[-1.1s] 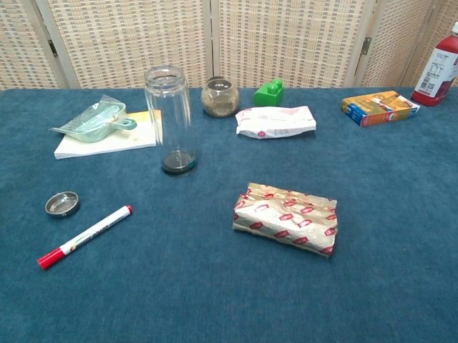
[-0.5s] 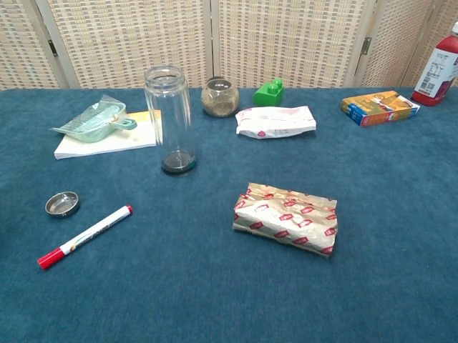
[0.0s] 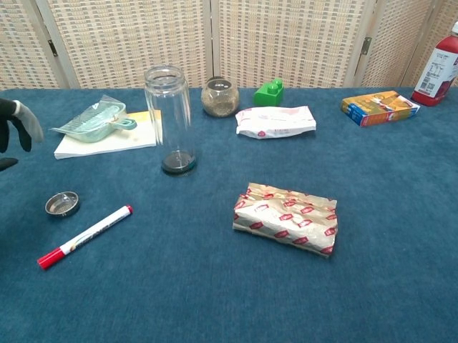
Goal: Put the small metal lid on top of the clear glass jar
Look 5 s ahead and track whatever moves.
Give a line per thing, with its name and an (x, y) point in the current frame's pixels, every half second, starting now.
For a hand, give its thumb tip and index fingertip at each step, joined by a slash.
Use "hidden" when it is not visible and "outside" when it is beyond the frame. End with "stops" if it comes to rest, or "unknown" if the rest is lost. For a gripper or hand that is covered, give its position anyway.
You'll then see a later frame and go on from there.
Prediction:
small metal lid: (62, 204) (62, 204) (62, 204) (62, 204) (62, 205) (58, 186) (50, 136) (80, 80) (128, 61) (155, 58) (161, 63)
left robot hand: (17, 161)/(40, 141) (55, 183)/(75, 166) (69, 198)/(81, 185) (69, 201)/(76, 192) (67, 201)/(66, 195) (62, 178)/(59, 174) (52, 126)/(48, 123) (84, 67)/(77, 64) (132, 48)/(127, 44) (159, 47)/(153, 43) (165, 51)/(161, 48)

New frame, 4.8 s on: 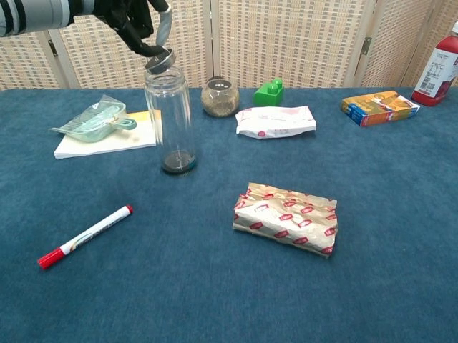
small metal lid: (160, 61) (163, 65) (162, 68) (163, 69) (162, 68) (162, 68) (162, 66) (159, 65) (160, 67) (164, 78) (165, 81)
left robot hand: (164, 50)/(160, 46) (166, 53)/(162, 49) (166, 57)/(162, 53) (165, 60)/(161, 57) (163, 59)/(159, 55) (163, 60)/(159, 56) (163, 58)/(158, 54) (159, 55)/(155, 52) (158, 55)/(157, 44) (155, 53)/(174, 8) (144, 53)/(169, 3)

